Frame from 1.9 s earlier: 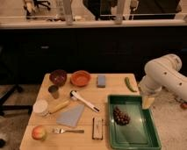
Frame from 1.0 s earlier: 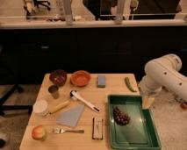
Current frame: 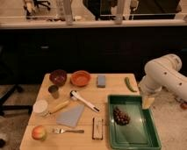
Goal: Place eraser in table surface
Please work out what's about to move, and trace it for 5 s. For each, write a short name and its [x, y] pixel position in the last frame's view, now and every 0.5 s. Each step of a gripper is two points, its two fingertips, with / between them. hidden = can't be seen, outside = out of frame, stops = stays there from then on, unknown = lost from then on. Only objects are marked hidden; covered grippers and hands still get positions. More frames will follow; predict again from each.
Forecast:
robot's right gripper: [144, 107]/[138, 86] [144, 107]/[138, 86] [143, 108]/[136, 87] [138, 110]/[127, 89] [132, 112]/[118, 93] [126, 115]/[111, 98] [124, 117]/[109, 100] [124, 117]/[109, 100] [115, 119]/[97, 105] [111, 120]/[91, 110] [110, 123]/[89, 114]

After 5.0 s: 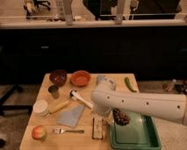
whiteboard eraser: [98, 128] [98, 128] [98, 128] [98, 128] [98, 128] [98, 128] [97, 128] [96, 128] [93, 126] [89, 120] [86, 113]
robot's right gripper: [110, 123]/[89, 114] [109, 124]/[89, 116] [108, 125]/[88, 117] [106, 126]/[86, 118] [105, 127]/[86, 119] [105, 129]/[86, 120] [101, 127]/[91, 123] [96, 125]/[95, 124] [93, 122]/[92, 122] [88, 115]/[87, 114] [86, 107]/[85, 107]

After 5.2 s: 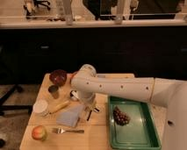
whiteboard eraser: [86, 111] [87, 111] [89, 107] [92, 102] [95, 98] [95, 97] [98, 96] stops
robot's right gripper: [87, 106]/[86, 106] [87, 106]/[86, 106] [89, 101]/[88, 100] [93, 96]/[92, 96] [96, 93]/[96, 92] [97, 91]/[96, 90] [99, 92]/[99, 91] [101, 92]/[100, 91] [100, 92]/[98, 90] [103, 95]/[95, 87] [105, 97]/[94, 85]

